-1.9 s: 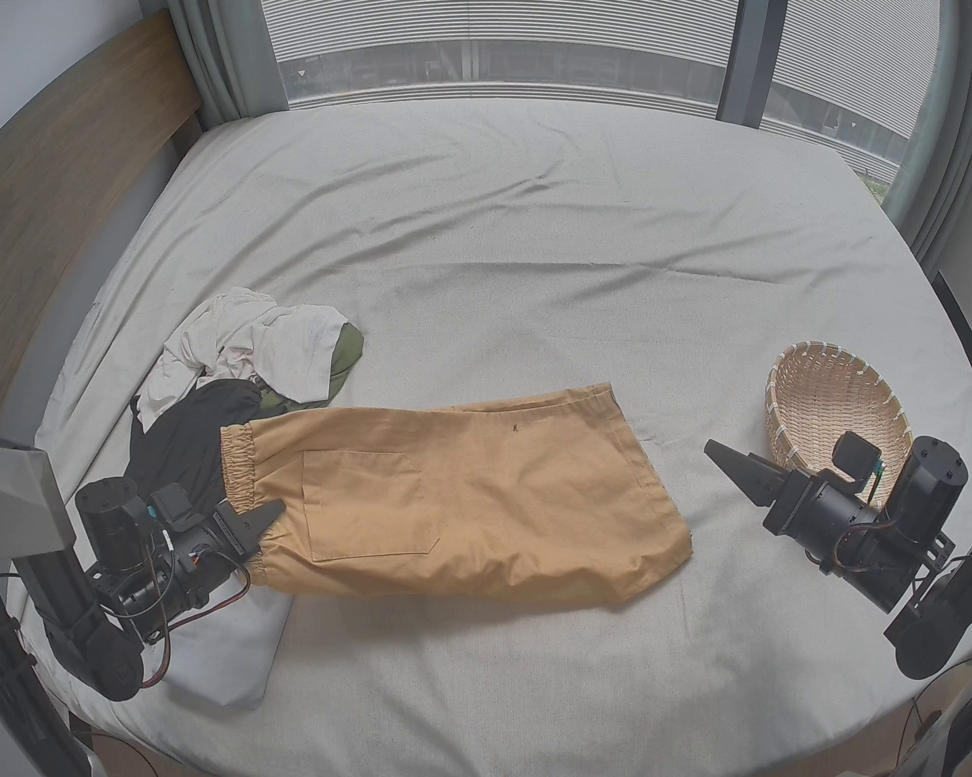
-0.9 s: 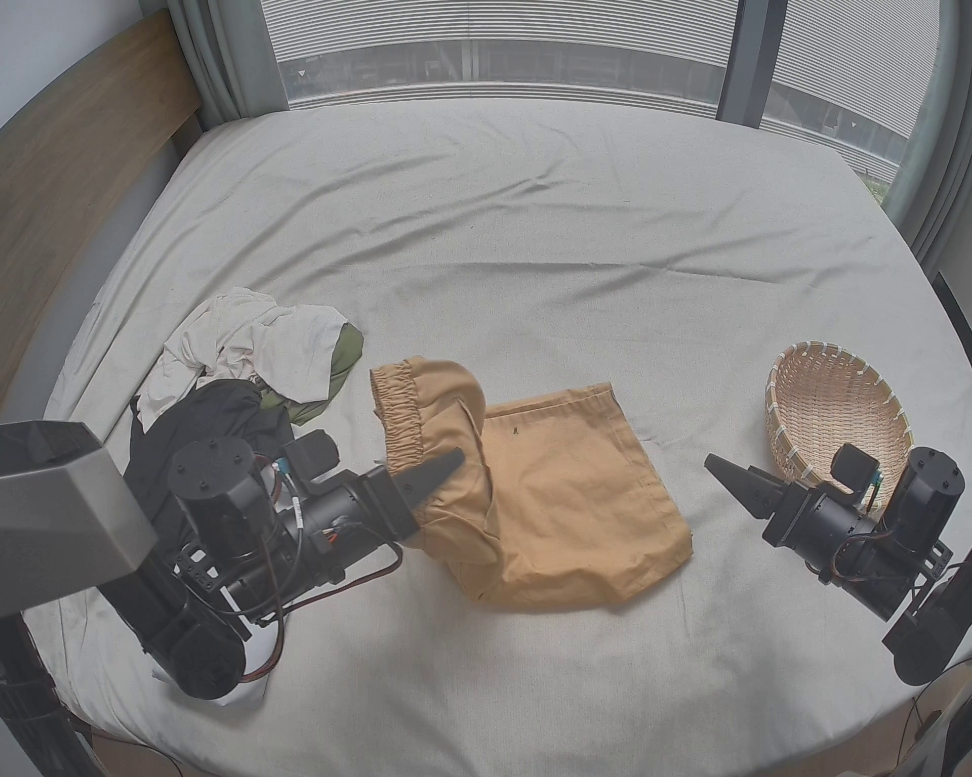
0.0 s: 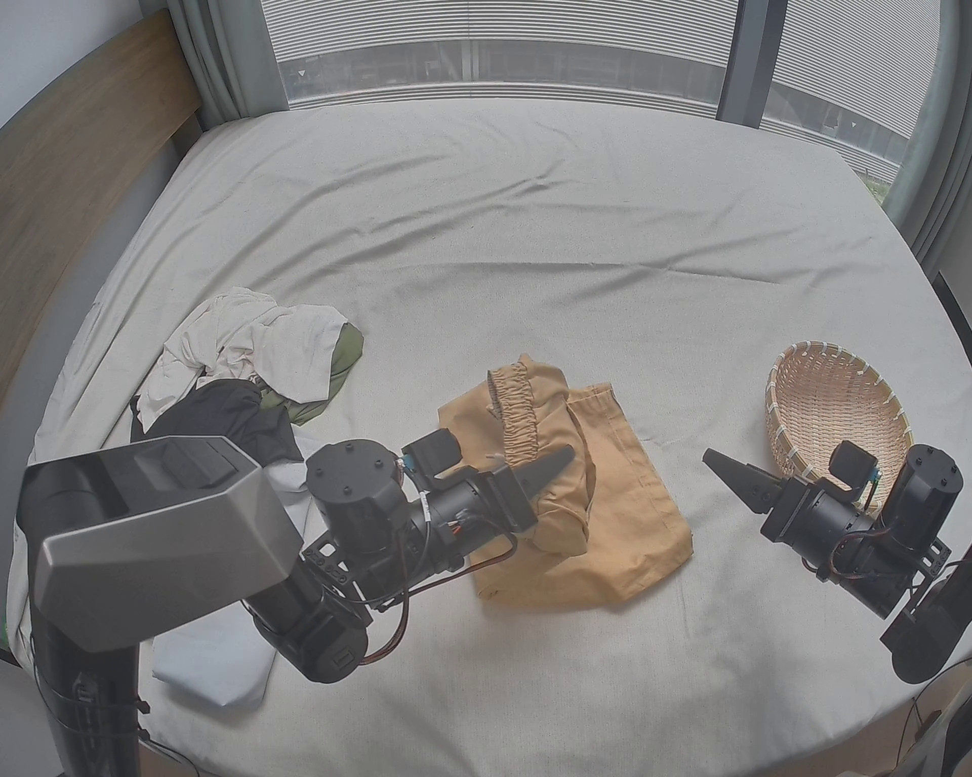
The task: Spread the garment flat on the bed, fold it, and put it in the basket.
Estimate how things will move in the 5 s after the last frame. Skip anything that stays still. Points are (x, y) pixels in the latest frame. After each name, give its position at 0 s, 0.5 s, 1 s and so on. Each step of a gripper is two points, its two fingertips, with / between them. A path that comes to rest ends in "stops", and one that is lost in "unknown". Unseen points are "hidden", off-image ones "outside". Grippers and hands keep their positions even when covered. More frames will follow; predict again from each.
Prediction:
tan shorts: (559, 489) (562, 492) (566, 498) (568, 501) (568, 501) (568, 501) (568, 501) (568, 501) (562, 499) (577, 485) (603, 457)
robot's left gripper: (565, 455)/(573, 453) (579, 461)/(592, 458) (564, 466)/(620, 456) (483, 486)/(540, 478) (380, 519)/(443, 532) (316, 531)/(380, 556) (306, 545)/(369, 570) (293, 549)/(357, 574) (282, 548)/(346, 573) (281, 551)/(345, 580) (282, 532)/(347, 562)
robot's right gripper: (712, 449)/(750, 464) (712, 450)/(750, 465) (709, 456)/(748, 471) (686, 479)/(726, 493) (652, 494)/(699, 508) (672, 524)/(718, 540) (655, 538)/(699, 560) (624, 503)/(668, 526) (623, 507)/(632, 511) (633, 465)/(643, 470) (662, 399)/(670, 404)

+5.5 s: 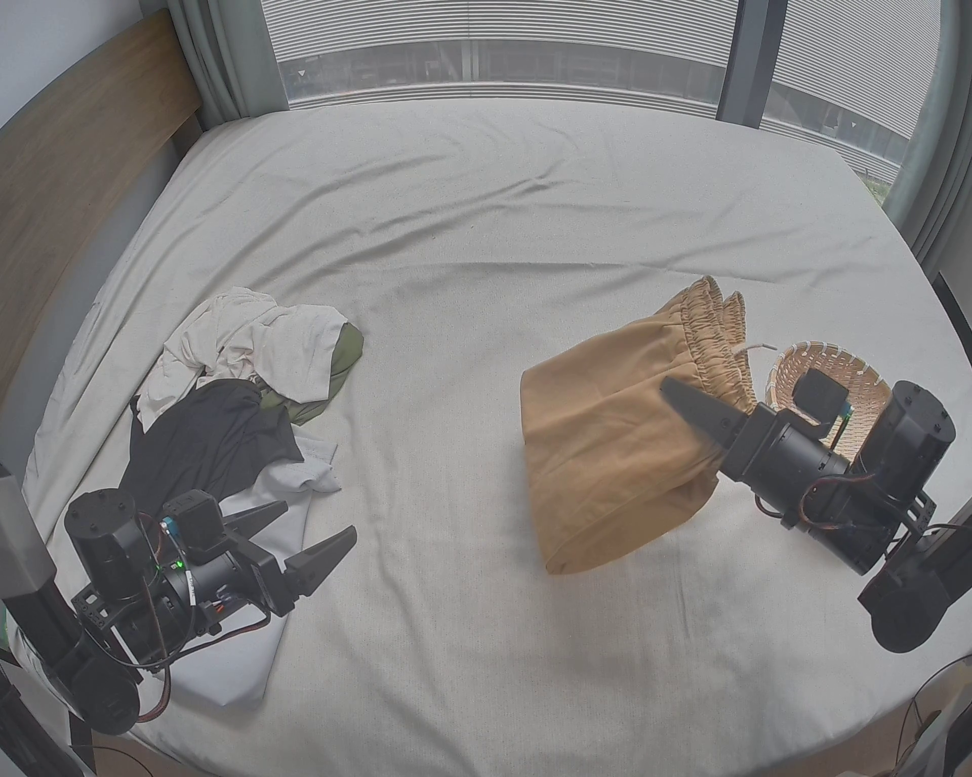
tan shorts: (630, 428) (683, 384) (780, 362) (813, 376) (823, 402) (827, 416) (831, 429) stops
robot's left gripper: (286, 504)/(352, 532) (286, 507)/(351, 535) (286, 513)/(351, 541) (285, 519)/(350, 547) (285, 519)/(350, 548) (290, 516)/(355, 546) (267, 499)/(327, 526) (221, 604)/(265, 661) (119, 660)/(163, 724) (57, 646)/(112, 681) (32, 636)/(104, 683)
robot's right gripper: (672, 373)/(680, 378) (731, 323)/(739, 329) (829, 308)/(837, 314) (878, 326)/(886, 333) (878, 339)/(913, 369) (887, 343)/(920, 370) (828, 437)/(854, 422) (912, 580)/(928, 537) (914, 633)/(959, 597) (925, 640)/outside (920, 648)/(971, 601)

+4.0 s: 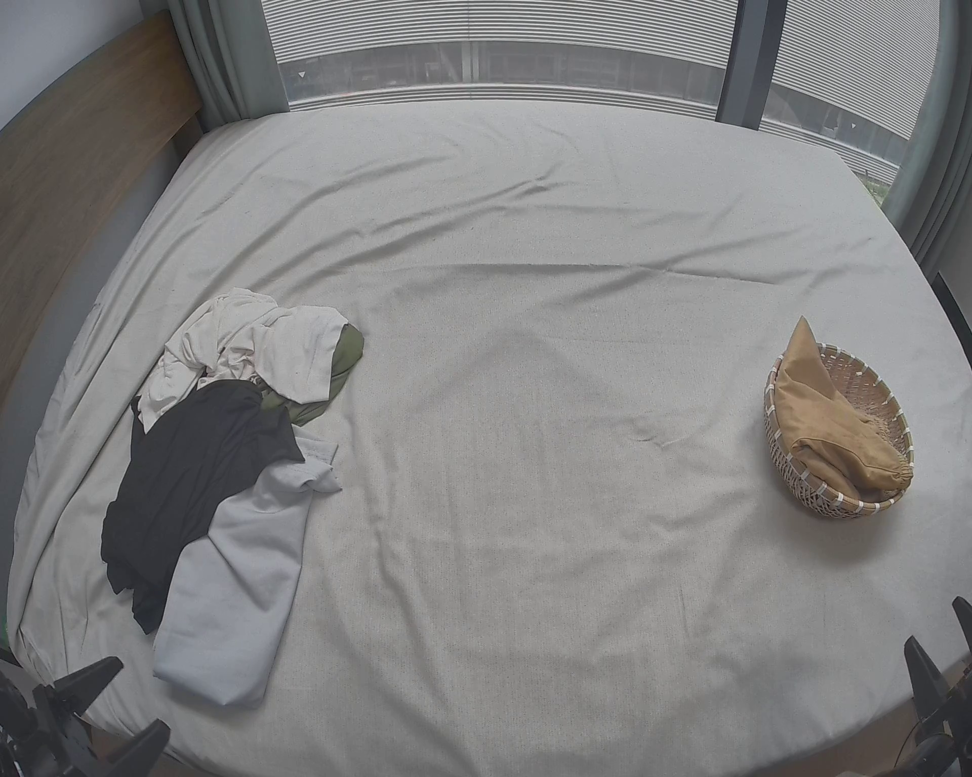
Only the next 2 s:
robot's left gripper: (111, 658)/(157, 719) (56, 646)/(111, 681) (32, 636)/(105, 683) (56, 655)/(129, 706) (44, 650)/(110, 686)

